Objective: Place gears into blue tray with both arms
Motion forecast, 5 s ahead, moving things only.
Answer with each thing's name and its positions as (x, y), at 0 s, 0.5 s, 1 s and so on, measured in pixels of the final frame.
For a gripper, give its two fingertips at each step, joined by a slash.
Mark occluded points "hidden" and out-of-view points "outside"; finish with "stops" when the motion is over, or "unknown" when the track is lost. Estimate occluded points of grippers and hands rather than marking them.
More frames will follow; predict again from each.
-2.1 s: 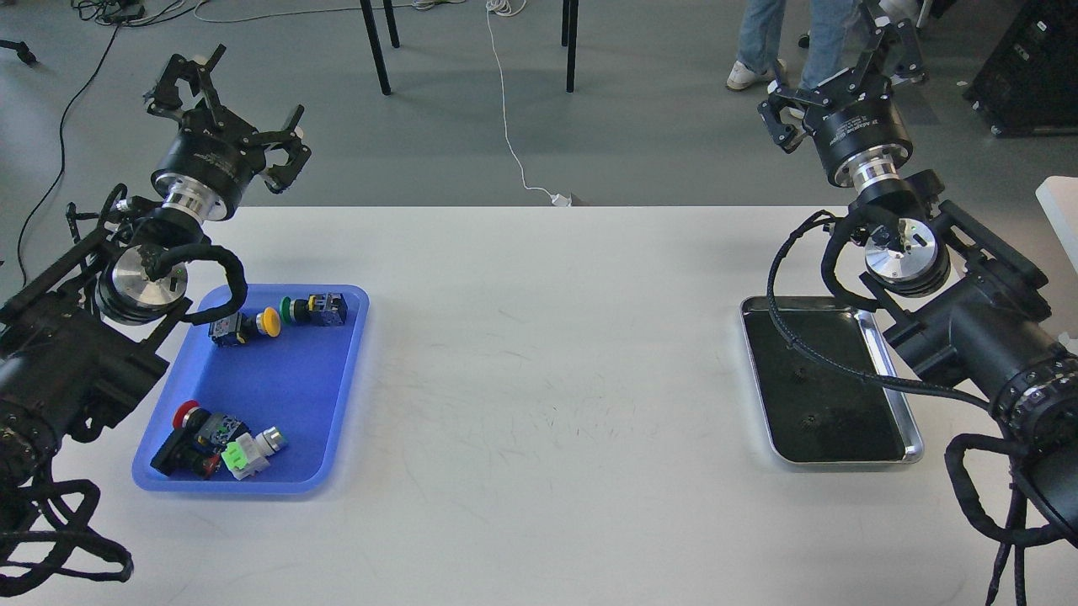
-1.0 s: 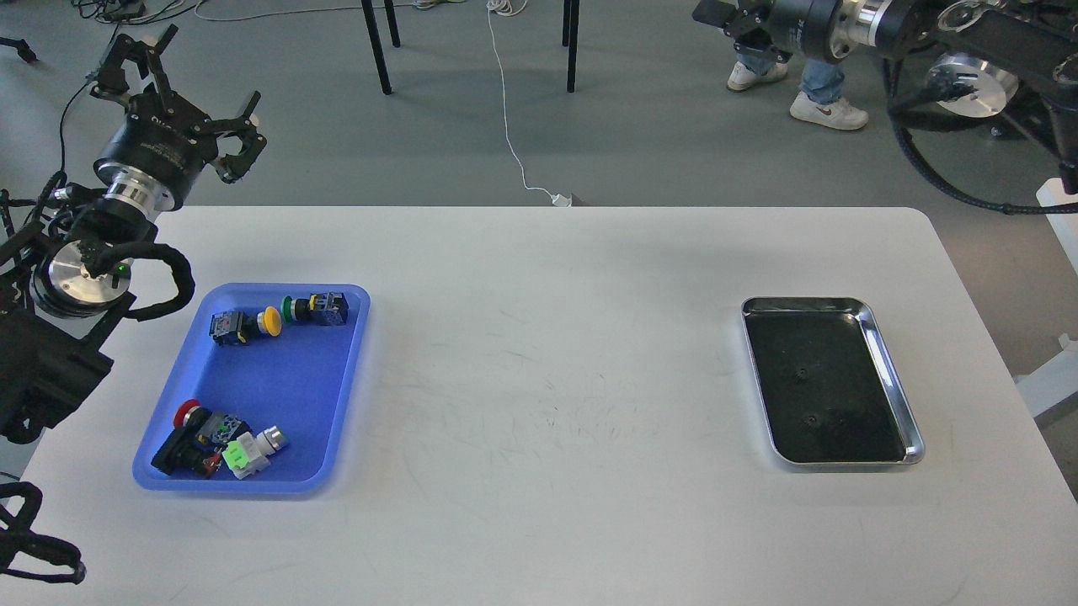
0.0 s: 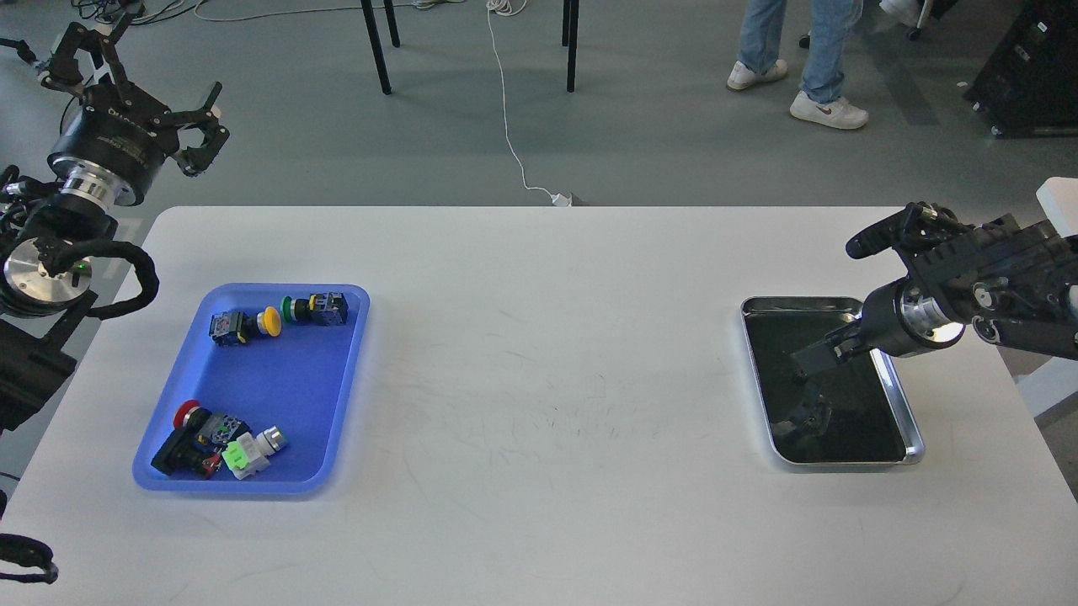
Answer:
small black gear: (802, 372) (802, 372) (793, 380) (788, 382) (783, 327) (584, 378) (542, 413) (541, 413) (539, 409) hidden hidden
robot's left gripper: (126, 26)/(209, 85) (119, 33)/(202, 92) (106, 30)/(191, 90) (101, 30)/(186, 90) (74, 19)/(163, 81) outside/(122, 64) outside/(98, 62) outside/(100, 65) outside/(151, 55) (415, 46)/(399, 103) (595, 358)/(553, 312)
robot's right gripper: (800, 360)/(851, 334) (795, 370)/(830, 351) (786, 384)/(814, 370) (789, 379)/(802, 372) (778, 327)/(790, 321) (561, 363)/(572, 355) (542, 423)/(555, 413) (516, 418)/(557, 392) (646, 173)/(690, 195) (847, 57)/(828, 126) (899, 121)/(839, 185)

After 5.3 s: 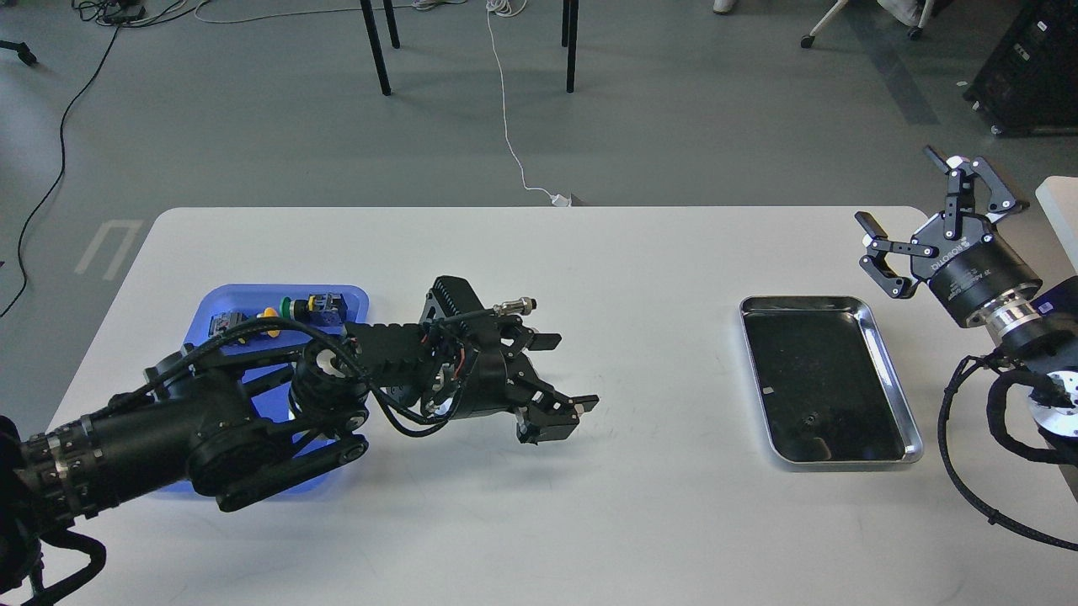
small black gear: hidden hidden (524, 396) (408, 370) (274, 360) (256, 380) stops
robot's left gripper: (586, 403)/(555, 356) (555, 414)/(542, 394) (542, 410)/(537, 403) (427, 305)/(421, 299) (266, 362)/(257, 356) (276, 380)/(235, 359) (277, 192)/(239, 209) outside/(271, 58) outside/(264, 9) outside/(240, 27) outside/(210, 22)
robot's right gripper: (941, 155)/(874, 213) (968, 147)/(893, 204) (975, 131)/(898, 188) (978, 115)/(898, 173) (967, 109)/(887, 169) (970, 106)/(890, 166) (991, 93)/(908, 156) (1030, 71)/(940, 137) (1030, 18)/(962, 106) (762, 266)/(808, 268) (825, 426)/(864, 386)

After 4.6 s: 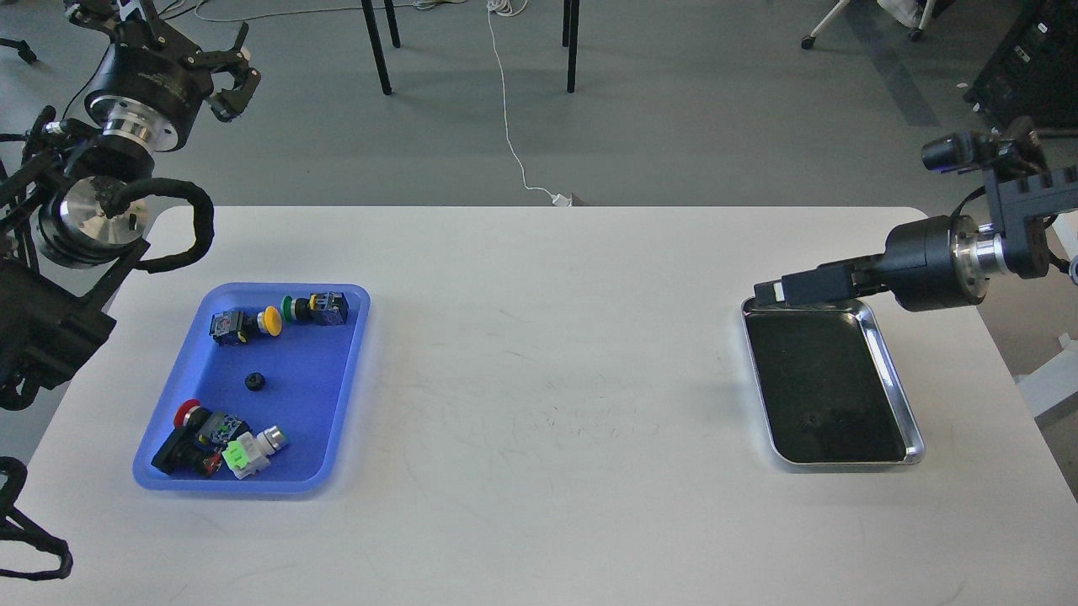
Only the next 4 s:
small black gear: (812, 419) (812, 419) hidden hidden hidden (647, 375) (579, 392) (555, 398) (537, 402)
robot's left gripper: outside/(225, 22) outside/(210, 22) outside/(208, 28) outside/(201, 30) outside/(181, 24) outside/(179, 23) outside/(168, 19) outside/(157, 16) outside/(165, 36)
robot's right gripper: (775, 344)/(821, 322) (826, 431)/(858, 396) (804, 435)/(823, 412) (805, 428)/(813, 418) (789, 405)/(794, 399) (618, 384)/(624, 379) (550, 418)/(556, 412) (521, 427)/(561, 393) (524, 298)/(570, 290)

